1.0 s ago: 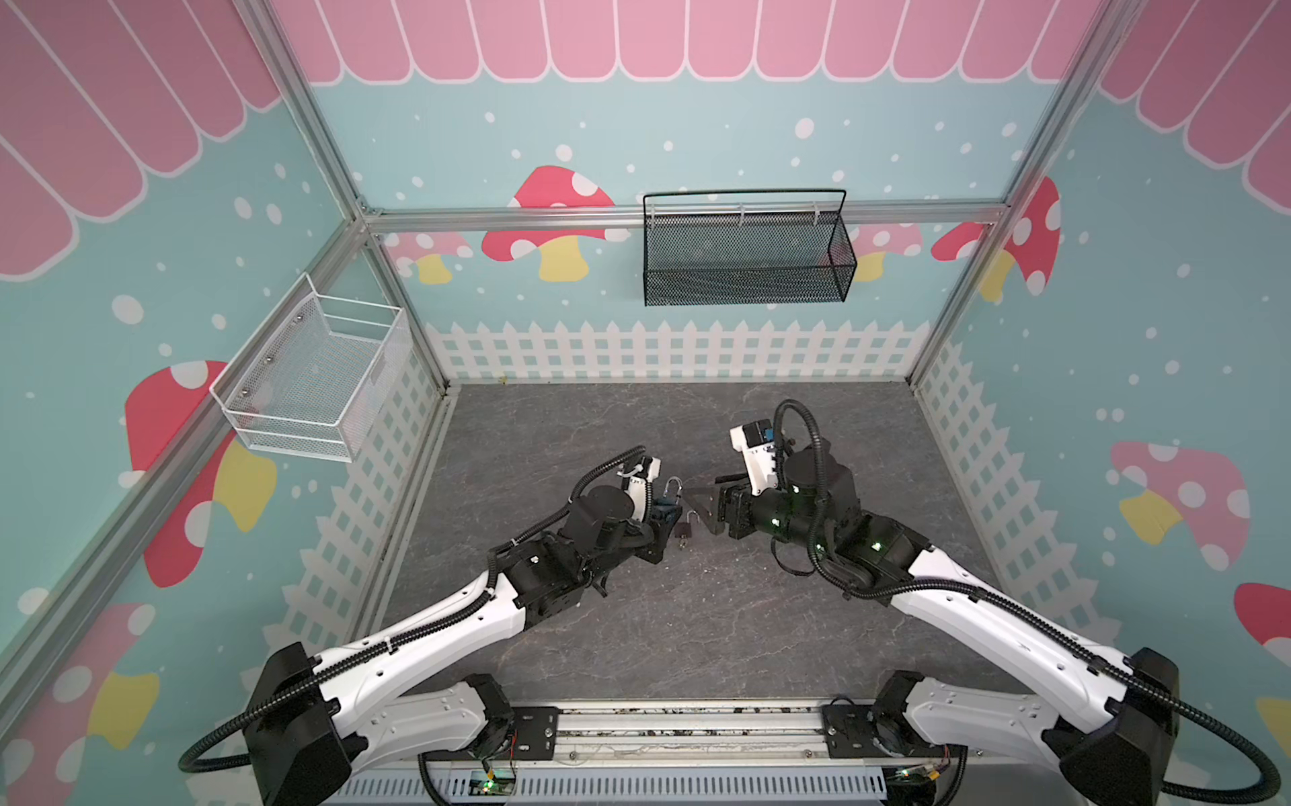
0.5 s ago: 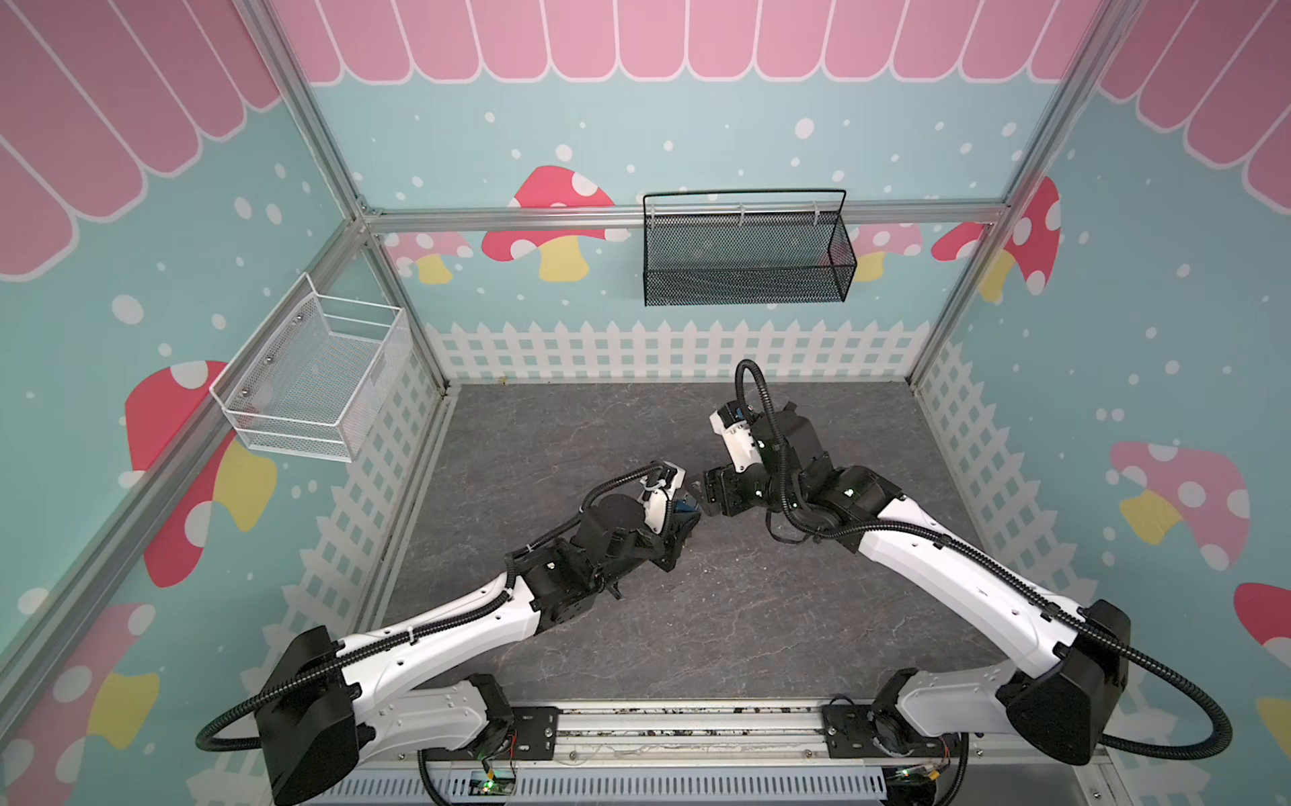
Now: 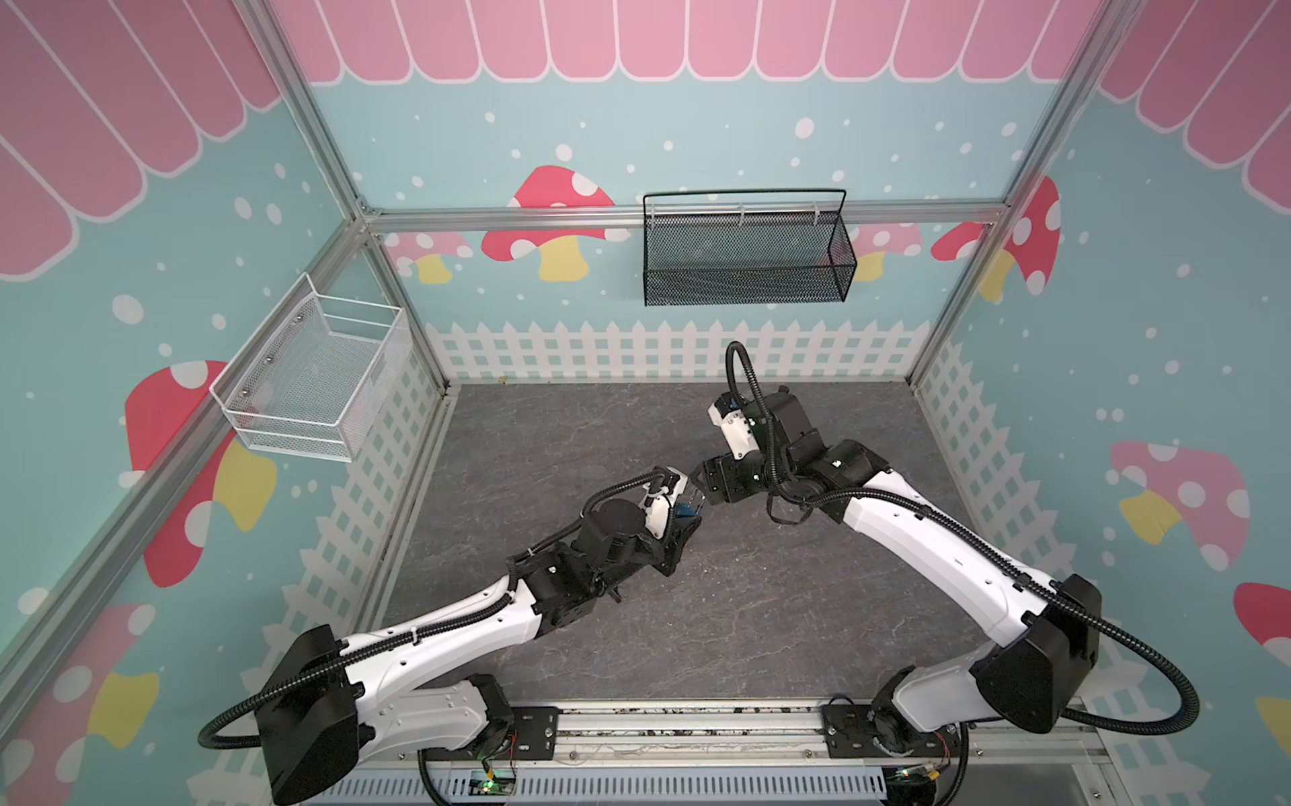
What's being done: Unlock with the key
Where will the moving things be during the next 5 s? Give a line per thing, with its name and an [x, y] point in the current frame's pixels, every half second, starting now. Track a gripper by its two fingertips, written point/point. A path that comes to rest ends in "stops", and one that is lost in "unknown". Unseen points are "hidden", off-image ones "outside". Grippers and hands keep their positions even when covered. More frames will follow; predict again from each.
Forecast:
large blue padlock with key: [686, 512] [686, 514] [688, 516] [690, 519] [692, 518] [703, 515] [738, 536] hidden hidden hidden hidden
robot's left gripper: [683, 509]/[697, 519] [682, 512]/[696, 522] [683, 513]/[697, 524] [681, 517]/[695, 528] [683, 515]/[698, 526] [691, 511]/[706, 520] [719, 540]/[735, 545] [729, 559]/[744, 562] stops
robot's right gripper: [694, 473]/[732, 466] [698, 478]/[733, 469] [698, 480]/[734, 471] [706, 492]/[740, 483] [718, 503]/[751, 496] [743, 502]/[777, 499] [800, 500]/[834, 514] [786, 519]/[808, 529] [772, 535]/[778, 539] [758, 542]/[762, 545] [763, 543]/[767, 545]

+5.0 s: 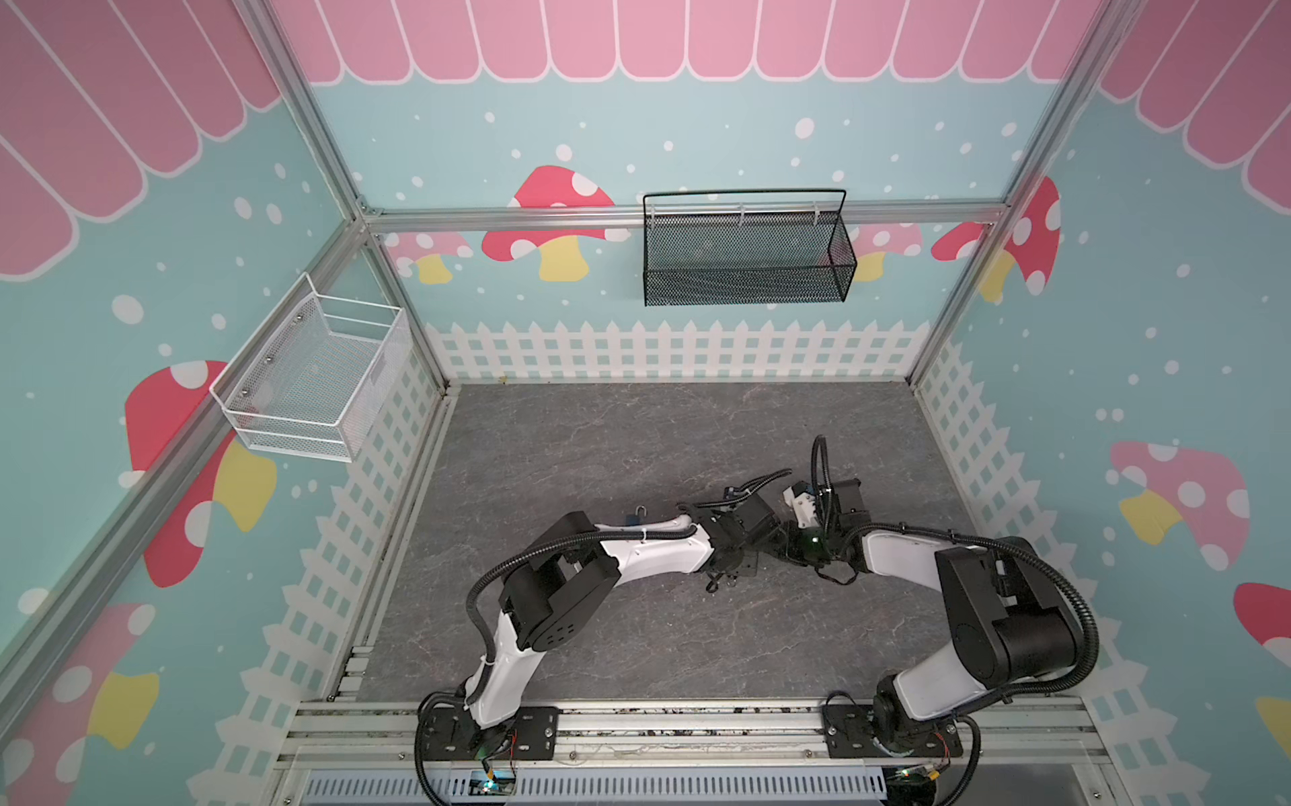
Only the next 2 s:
robot's left gripper: [727, 556]/[743, 558] [725, 556]/[744, 557] [700, 526]/[730, 525] [450, 497]/[502, 470] [491, 487]/[540, 478]
robot's right gripper: [764, 543]/[767, 545] [766, 535]/[770, 537] [775, 501]/[786, 505] [877, 472]/[921, 500] [849, 492]/[897, 499]

